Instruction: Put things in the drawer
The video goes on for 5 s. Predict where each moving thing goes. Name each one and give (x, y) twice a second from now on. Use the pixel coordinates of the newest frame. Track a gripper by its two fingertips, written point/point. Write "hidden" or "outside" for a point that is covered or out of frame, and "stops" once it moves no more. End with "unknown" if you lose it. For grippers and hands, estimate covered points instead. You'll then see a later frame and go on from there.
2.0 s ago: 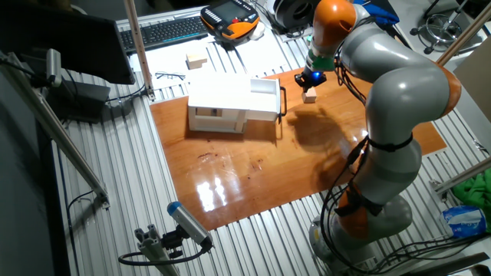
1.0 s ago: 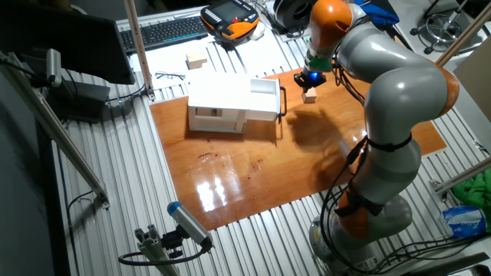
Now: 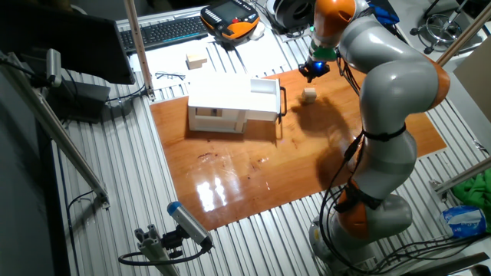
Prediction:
gripper: (307, 81)/(307, 81) (309, 80)/(309, 80) (309, 83)/(309, 83) (311, 83)/(311, 83) (308, 84)/(314, 83) (306, 85)/(316, 83) (306, 87)/(315, 86) (305, 89)/(315, 88) stops

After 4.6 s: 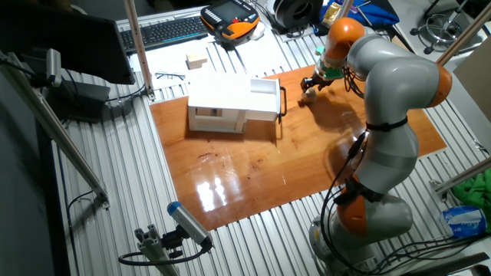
small wooden block: (309, 95) (309, 95) (309, 95) (309, 95) (308, 95) (306, 92) (304, 87) (305, 82) (303, 78) (299, 79) (298, 79)
gripper: (303, 91)/(316, 89) (302, 92)/(316, 90) (301, 93)/(315, 92) (303, 93)/(313, 93) (302, 93)/(312, 92) (301, 88)/(311, 87) (298, 83)/(308, 82) (300, 79)/(310, 78) (297, 75)/(308, 74) (292, 76)/(303, 75) (292, 76)/(303, 75)

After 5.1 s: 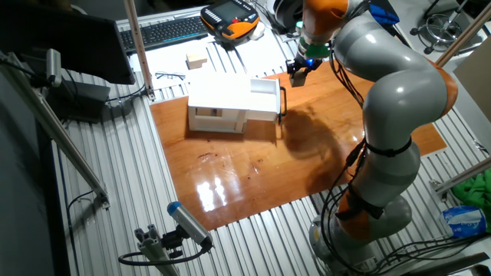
small wooden block: (298, 79) (296, 78) (294, 77) (285, 74) (276, 78) (269, 83) (266, 86) (265, 89) (263, 91) (263, 93) (262, 96)
gripper: (292, 76)/(303, 75) (291, 76)/(302, 76) (289, 74)/(300, 74) (279, 71)/(290, 71) (270, 75)/(282, 75) (263, 78)/(275, 79) (260, 81)/(272, 82) (259, 84)/(270, 85) (257, 86)/(269, 87) (257, 89)/(268, 90) (256, 91)/(268, 92)

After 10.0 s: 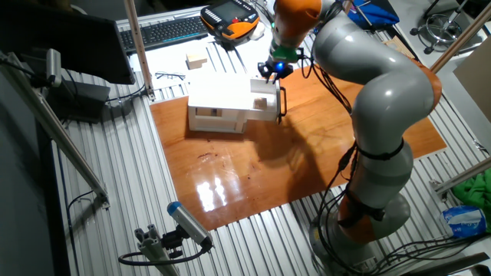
gripper: (266, 81)/(273, 82) (279, 81)/(279, 81) (284, 84)/(284, 84) (283, 88)/(289, 89) (286, 91)/(292, 92) (285, 93)/(291, 94) (284, 94)/(291, 95) (283, 94)/(290, 95) (283, 95)/(289, 96) stops

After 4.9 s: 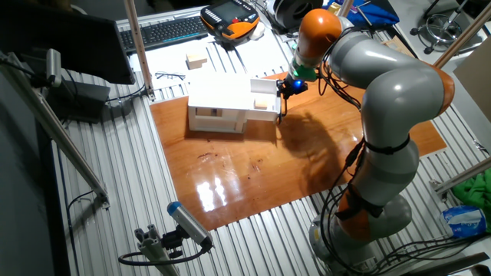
small wooden block: (260, 103) (258, 103) (255, 103) (252, 104) (249, 104) (247, 104) (244, 104) hidden hidden hidden hidden
white drawer with black handle: (255, 100) (253, 99) (250, 99) (246, 99) (244, 99) (241, 100) (237, 100) (234, 100) (232, 99) stops
gripper: (283, 96)/(287, 97) (281, 97)/(283, 97) (279, 95)/(281, 96) (277, 96)/(278, 96) (273, 95)/(275, 95) (271, 96)/(272, 96) (267, 96)/(269, 96) (265, 95)/(266, 96) (262, 95)/(264, 95) stops

